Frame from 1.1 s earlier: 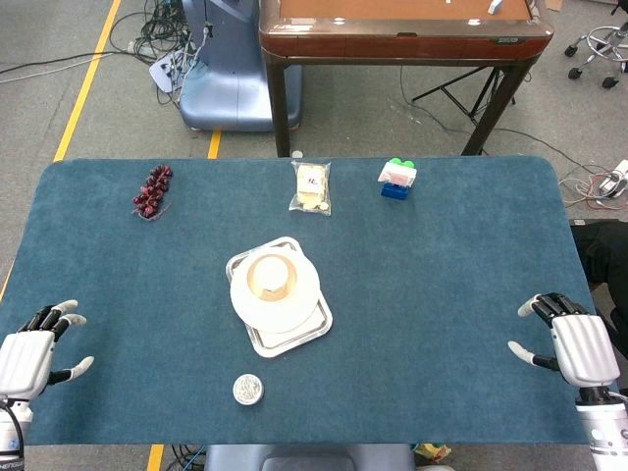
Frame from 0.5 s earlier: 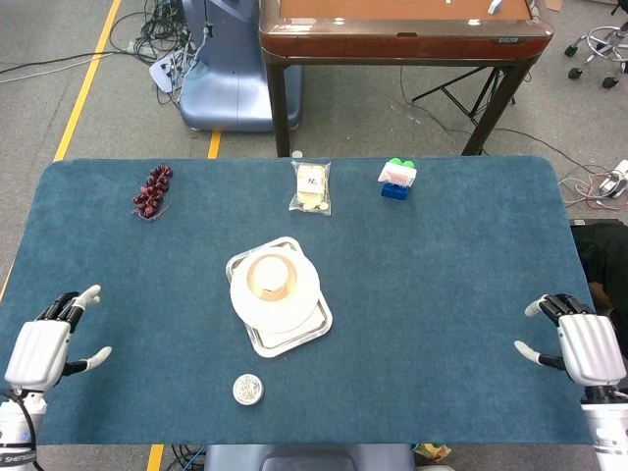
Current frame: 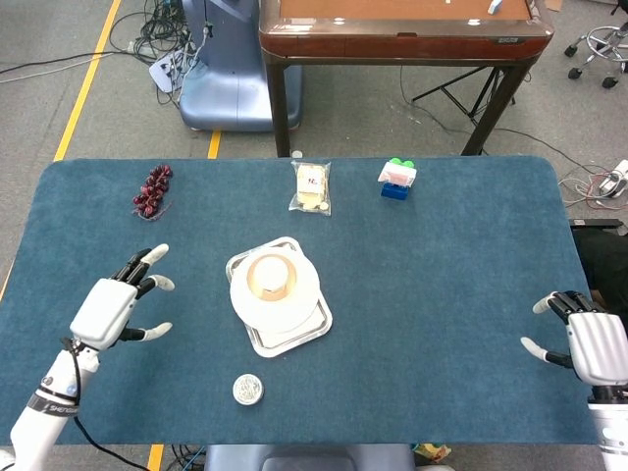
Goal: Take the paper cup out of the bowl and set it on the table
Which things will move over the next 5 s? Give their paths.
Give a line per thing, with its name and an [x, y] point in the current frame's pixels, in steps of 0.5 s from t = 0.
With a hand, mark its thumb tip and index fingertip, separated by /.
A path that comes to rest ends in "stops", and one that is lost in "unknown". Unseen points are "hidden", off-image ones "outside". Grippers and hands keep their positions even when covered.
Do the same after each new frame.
white paper cup: [271, 274] [271, 274] [271, 274] [271, 274] [271, 274] [271, 274] [271, 274] [268, 275] [264, 276] [257, 273] [228, 262]
left robot hand: [171, 325]/[173, 287] [217, 314]/[221, 281] [245, 309]/[249, 278] [257, 305]/[260, 278] [259, 298]/[261, 275] [262, 295]/[263, 275] [265, 293]/[265, 279] [266, 292]/[263, 284] [266, 292]/[258, 287] [260, 287]/[254, 280] [234, 277]/[229, 272]
right robot hand: [522, 339]/[535, 311] [537, 334]/[552, 306] [557, 329]/[575, 302] [563, 328]/[582, 301] stops

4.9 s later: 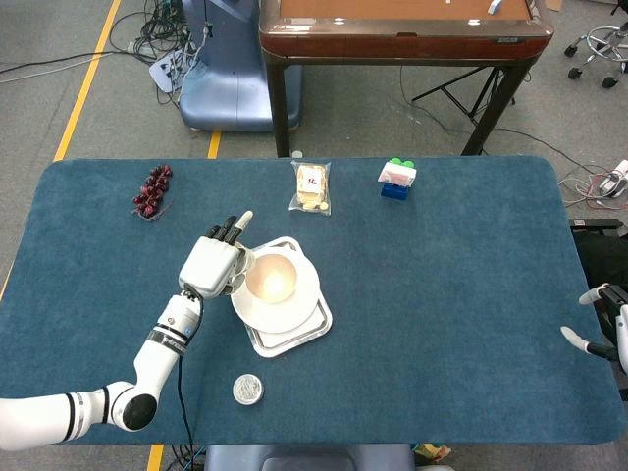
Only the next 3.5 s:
white paper cup: [237, 262] [188, 263] [161, 273] [157, 280] stops
left robot hand: [243, 278]/[238, 272] [196, 276]/[192, 272] [172, 283]/[167, 279] [168, 286]/[163, 282] [165, 289]/[161, 279] [154, 295]/[153, 277] [117, 323]/[117, 303] [84, 356]/[81, 335]
right robot hand: [562, 328]/[580, 301] [561, 328]/[579, 302] [560, 329]/[577, 303] [559, 330]/[576, 303] [558, 330]/[575, 303] [557, 330]/[574, 304] [549, 334]/[565, 307] [542, 337]/[557, 310]

